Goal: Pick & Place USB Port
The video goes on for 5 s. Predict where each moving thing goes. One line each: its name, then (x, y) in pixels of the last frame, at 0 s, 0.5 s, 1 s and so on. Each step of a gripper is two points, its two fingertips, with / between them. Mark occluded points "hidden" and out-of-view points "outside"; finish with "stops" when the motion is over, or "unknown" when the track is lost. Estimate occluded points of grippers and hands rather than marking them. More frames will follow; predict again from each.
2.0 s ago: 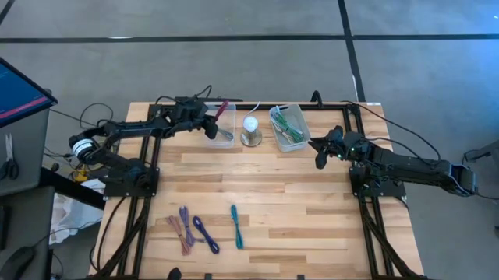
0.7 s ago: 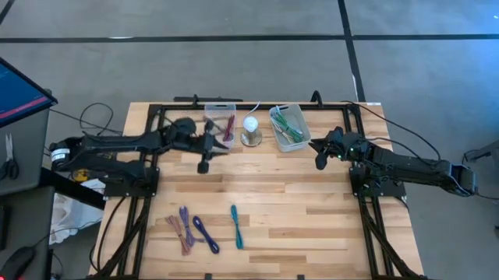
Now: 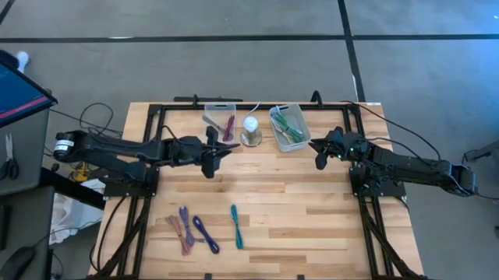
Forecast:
teal coiled cable: (237, 227) (237, 227) (237, 227) (237, 227) (237, 227) (237, 227) (237, 227) (238, 227) (237, 211) (232, 169) (227, 127)
robot's left gripper: (232, 147)/(231, 151) (233, 152)/(230, 160) (241, 168)/(239, 170) (237, 179)/(235, 181) (237, 186)/(233, 191) (240, 204)/(234, 209) (238, 209)/(232, 214) (237, 213)/(232, 217) (237, 213)/(235, 216) (242, 196)/(242, 197) (229, 135)/(229, 136)

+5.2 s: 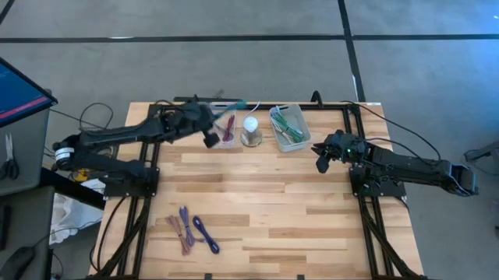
teal coiled cable: (225, 110) (223, 113) (221, 115) (219, 118) (220, 121) stops
robot's left gripper: (218, 117)/(218, 118) (211, 120)/(212, 120) (211, 125)/(212, 126) (212, 124)/(214, 126) (215, 119)/(217, 122) (202, 129)/(203, 133) (193, 162)/(194, 166) (193, 190)/(193, 194) (195, 206)/(194, 208) (206, 199)/(205, 201) (207, 201)/(205, 206)

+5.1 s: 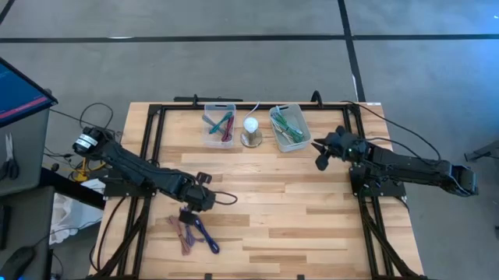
navy blue coiled cable: (206, 235) (206, 235) (206, 235) (206, 235) (206, 235) (206, 235) (206, 235) (212, 225) (221, 208) (221, 151) (221, 122)
robot's left gripper: (207, 200)/(205, 205) (209, 197)/(207, 202) (210, 194)/(209, 198) (212, 194)/(210, 199) (208, 209)/(205, 214) (206, 216)/(204, 221) (205, 225)/(199, 233) (203, 227)/(202, 230) (215, 208)/(215, 209) (219, 152)/(220, 152) (216, 122)/(217, 123)
robot's right gripper: (311, 143)/(313, 140) (313, 145)/(314, 142) (312, 160)/(312, 156) (317, 177)/(315, 173) (315, 178)/(314, 174) (315, 178)/(314, 174) (315, 178)/(314, 174) (315, 178)/(314, 174) (315, 177)/(314, 173) stops

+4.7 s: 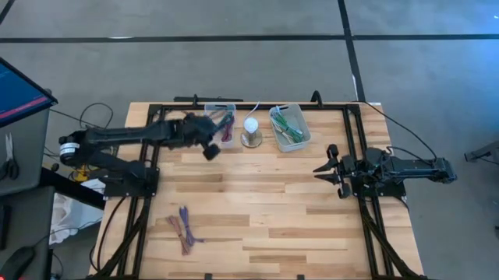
robot's left gripper: (214, 134)/(214, 135) (219, 125)/(219, 126) (218, 124)/(220, 126) (223, 128)/(227, 133) (213, 135)/(214, 140) (207, 155)/(207, 160) (193, 179)/(191, 184) (191, 196)/(188, 201) (192, 208)/(186, 215) (188, 215)/(182, 222) (189, 218)/(183, 224)

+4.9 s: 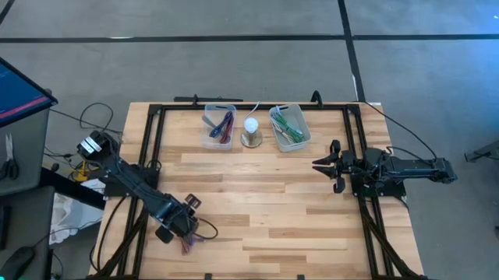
light purple coiled cable: (187, 226) (190, 221) (196, 214) (214, 192) (234, 158) (239, 152) (244, 146) stops
robot's left gripper: (189, 219)/(184, 225) (189, 219)/(184, 225) (191, 218)/(190, 220) (215, 190)/(215, 191) (232, 157)/(232, 159) (238, 151)/(238, 152) (244, 148)/(244, 149) stops
robot's right gripper: (313, 167)/(312, 163) (313, 167)/(312, 163) (313, 167)/(312, 163) (313, 165)/(313, 161) (317, 146)/(318, 143) (315, 156)/(316, 152) (307, 157)/(307, 153) (291, 153)/(291, 149) (278, 149)/(278, 148) (263, 145)/(263, 145) (255, 150)/(256, 142)

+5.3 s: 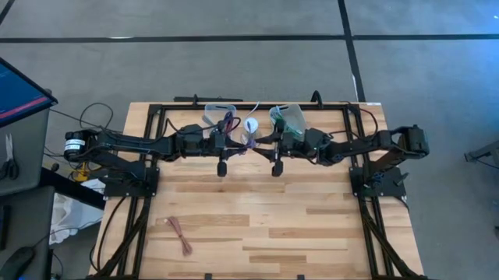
light purple coiled cable: (247, 145) (247, 145) (247, 145) (250, 143) (262, 136) (274, 128) (283, 123) (285, 123) (284, 121) (283, 117) (284, 116)
robot's left gripper: (246, 147)/(247, 149) (247, 147)/(247, 148) (246, 148)/(246, 149) (245, 147)/(246, 150) (242, 149)/(242, 152) (223, 149)/(223, 149) (215, 147)/(215, 147) (215, 147)/(215, 147) (215, 147)/(215, 147) (215, 148)/(215, 148) (212, 161)/(212, 161)
robot's right gripper: (252, 148)/(253, 141) (250, 148)/(250, 142) (236, 149)/(237, 145) (237, 145)/(237, 144) (245, 140)/(245, 139) (268, 127)/(268, 127) (281, 118)/(282, 118) (287, 121)/(288, 119) (284, 118)/(291, 111) (280, 110)/(286, 102) (280, 132)/(283, 123)

